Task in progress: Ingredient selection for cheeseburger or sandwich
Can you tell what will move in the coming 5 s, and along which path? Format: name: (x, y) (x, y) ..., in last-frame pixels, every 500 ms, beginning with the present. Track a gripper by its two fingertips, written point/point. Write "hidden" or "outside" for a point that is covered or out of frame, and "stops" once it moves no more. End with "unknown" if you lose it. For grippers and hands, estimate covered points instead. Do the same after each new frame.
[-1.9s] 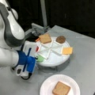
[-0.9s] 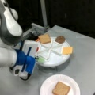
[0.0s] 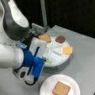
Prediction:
green lettuce leaf: (46, 61) (59, 75) (60, 81) (61, 85) (62, 86) (61, 90) (62, 90) (62, 89) (62, 89) (65, 88) (65, 88)
gripper: (45, 61)/(45, 61) (57, 75)/(57, 75) (59, 80)/(59, 79) (60, 85)/(60, 85) (61, 86)/(61, 85) (61, 90)/(61, 90) (61, 91)/(61, 90) (62, 90)/(62, 90) (62, 90)/(62, 89) (60, 93)/(63, 86) outside/(64, 83)

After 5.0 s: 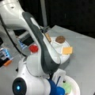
gripper: outside/(64, 83) (52, 91)/(59, 76) (45, 67)/(55, 56) (44, 52)/(53, 44) (46, 48)/(54, 41) (48, 48)/(54, 41) (47, 48)/(54, 41) (47, 49)/(54, 42) (46, 51)/(53, 44) (46, 51)/(53, 44) (46, 52)/(54, 44)

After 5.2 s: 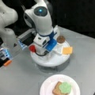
red tomato slice: (34, 49) (34, 49) (34, 49) (33, 50) (34, 54) (37, 58) (38, 59) stops
bread slice: hidden hidden hidden (42, 40) (38, 42) (35, 46) (34, 47) (34, 47) (34, 47) (34, 47) hidden
brown burger patty: (60, 39) (60, 39) (60, 39) (59, 39) (53, 38) hidden hidden hidden hidden hidden (46, 39)
yellow cheese slice: (67, 50) (67, 50) (67, 50) (67, 49) (66, 45) (64, 41) (62, 41) stops
gripper: (46, 52)/(54, 44) (48, 53)/(55, 45) (48, 53)/(55, 46) (48, 53)/(53, 46) (49, 53)/(50, 46) (50, 54)/(48, 46) (50, 55)/(48, 47) (49, 53)/(49, 45) (49, 47)/(51, 40) (45, 47)/(51, 39) (35, 52)/(44, 44)

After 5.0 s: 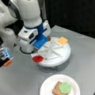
gripper: (35, 52)/(44, 44) (28, 57)/(38, 48) (25, 62)/(34, 51) (25, 64)/(33, 53) (29, 64)/(36, 53) (32, 63)/(39, 53) (33, 63)/(39, 52) (34, 63)/(39, 52) (34, 64)/(39, 52) (34, 63)/(39, 52) (33, 63)/(38, 52)

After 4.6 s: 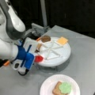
red tomato slice: (38, 59) (38, 59) (38, 59) (38, 59) (38, 59) (38, 59) (40, 59) (42, 58) (46, 59) (53, 66) (59, 75)
gripper: (34, 63)/(39, 52) (33, 63)/(38, 52) (35, 62)/(39, 51) (35, 62)/(39, 51) (35, 63)/(39, 51) (36, 61)/(38, 54) (39, 60)/(40, 59) (41, 60)/(41, 59) (44, 58)/(44, 57) (53, 67)/(53, 66) (59, 76)/(59, 75)

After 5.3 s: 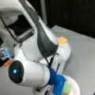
red tomato slice: (61, 79) hidden hidden hidden hidden hidden hidden hidden hidden hidden (64, 87)
gripper: (61, 80)/(62, 79) (63, 84)/(63, 83) (63, 85)/(64, 84) (63, 87)/(64, 86) (64, 88)/(64, 87) (64, 88)/(64, 87) (63, 88)/(63, 87) (62, 88)/(63, 87) (62, 89)/(63, 85) (60, 93)/(64, 80) outside/(63, 80)

